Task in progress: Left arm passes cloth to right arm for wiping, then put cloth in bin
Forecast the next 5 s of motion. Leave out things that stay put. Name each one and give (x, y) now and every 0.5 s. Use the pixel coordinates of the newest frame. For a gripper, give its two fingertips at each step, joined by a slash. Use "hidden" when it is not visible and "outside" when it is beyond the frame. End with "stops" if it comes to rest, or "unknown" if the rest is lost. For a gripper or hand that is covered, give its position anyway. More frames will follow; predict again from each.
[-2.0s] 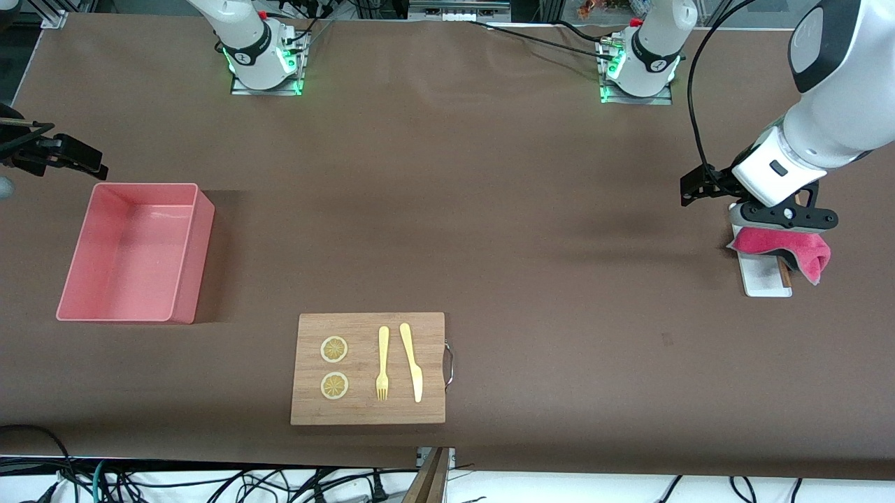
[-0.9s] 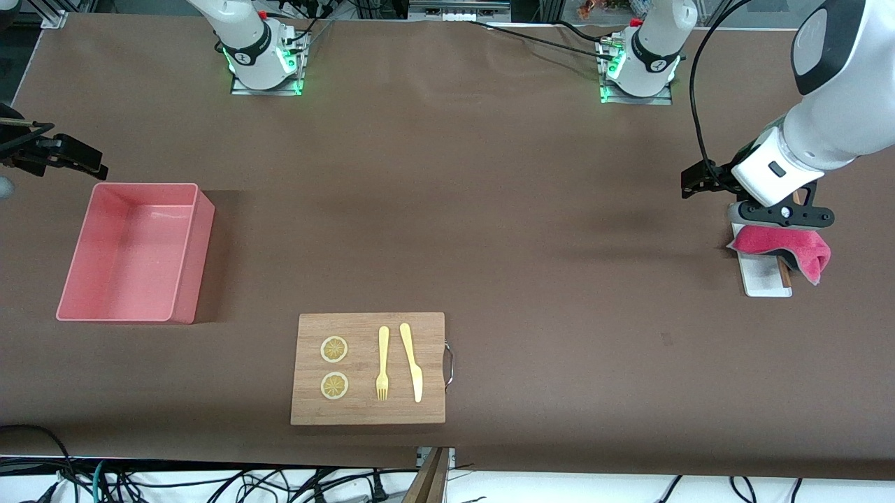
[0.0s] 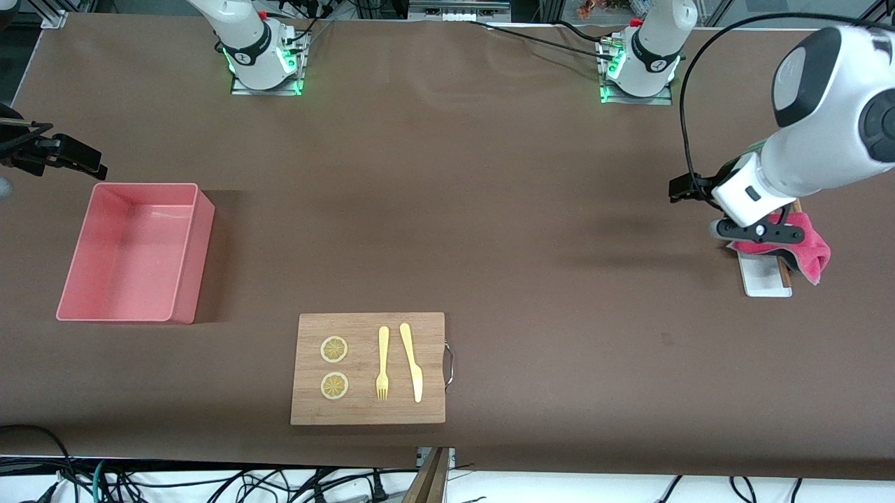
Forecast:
pink cloth: (789, 246) (786, 250) (786, 250) (786, 252) (790, 253) (790, 253) (790, 253) (784, 257) (682, 253) (573, 243) (494, 240)
robot's left gripper: (673, 198)/(721, 203) (686, 215)/(729, 234) (709, 225)/(737, 256) (723, 235)/(744, 269) (734, 233)/(752, 264) (738, 246)/(742, 254) (741, 248)/(741, 249) (736, 245)/(736, 245) (694, 231)/(694, 231) (596, 217)/(596, 218) (495, 217)/(496, 217)
robot's right gripper: (45, 171)/(102, 175) (44, 171)/(101, 175) (43, 171)/(100, 175) (43, 171)/(100, 175) (43, 171)/(100, 175) (43, 171)/(100, 175) (45, 172)/(102, 176) (68, 189)/(122, 192) (145, 211)/(185, 222) (238, 232)/(267, 258) (307, 239)/(330, 271)

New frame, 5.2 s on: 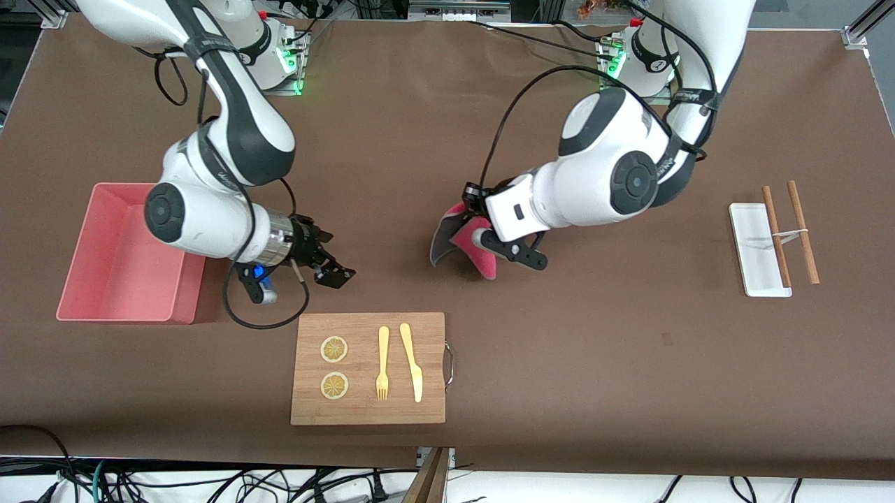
pink cloth: (463, 242) (439, 234) (436, 226) (435, 231) (436, 229) (425, 245) (396, 250) (360, 247) (312, 250) (290, 254) (323, 251)
robot's left gripper: (468, 209)/(468, 210) (433, 201)/(434, 201) (422, 200)/(423, 200) (421, 199)/(422, 199) (421, 199)/(422, 199) (414, 198)/(437, 209) (473, 209)/(518, 228) (578, 226)/(631, 238) (653, 237)/(711, 241) (677, 222)/(735, 226) (724, 191)/(780, 196)
robot's right gripper: (329, 240)/(350, 274) (361, 241)/(381, 275) (388, 225)/(408, 258) (400, 233)/(405, 241) (409, 232)/(409, 233) (407, 232)/(407, 233) (402, 218)/(402, 218) (330, 238)/(330, 238) (250, 248)/(251, 248) (239, 257)/(240, 258) (327, 258)/(327, 259)

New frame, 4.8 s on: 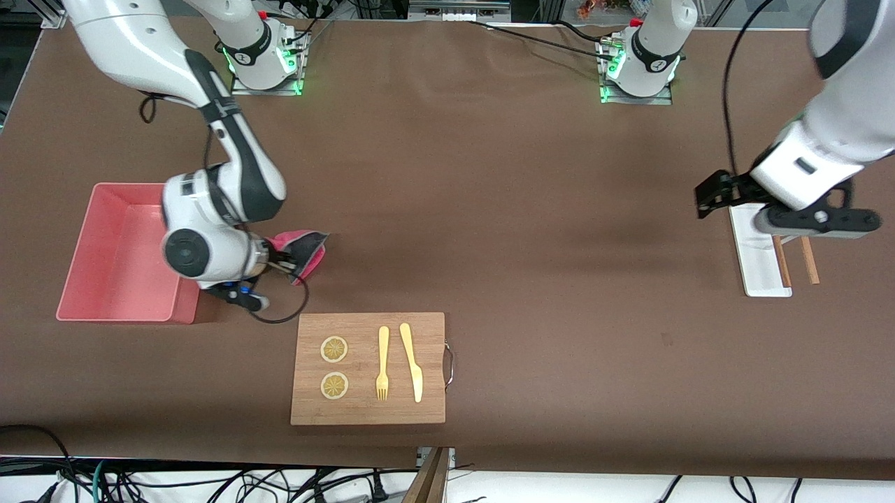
pink cloth: (299, 253) (352, 249) (405, 245) (380, 251) (330, 258) (262, 255) (187, 225) (118, 207) (132, 231) (152, 243) (154, 247)
robot's left gripper: (705, 211)/(762, 214) (720, 189)/(775, 195) stops
robot's right gripper: (287, 257)/(288, 258) (364, 257)/(365, 257) (407, 249)/(408, 249) (348, 254)/(348, 255) (276, 258)/(276, 258) (235, 250)/(235, 251) (138, 198)/(139, 198) (59, 189)/(60, 189) (94, 224)/(94, 224) (129, 248)/(130, 248) (111, 255)/(133, 254)

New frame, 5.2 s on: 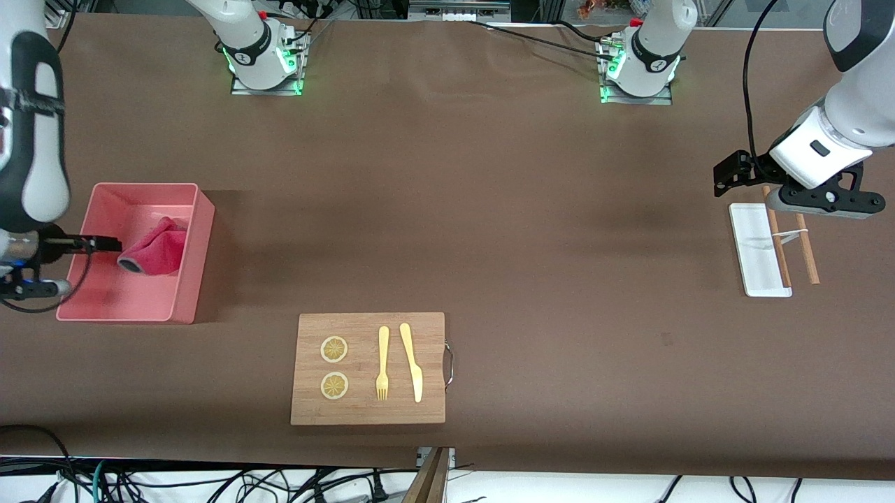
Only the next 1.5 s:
robot's right gripper: (82, 246)/(118, 245) (49, 214)/(98, 212) (65, 178)/(120, 175) (38, 146)/(97, 145)

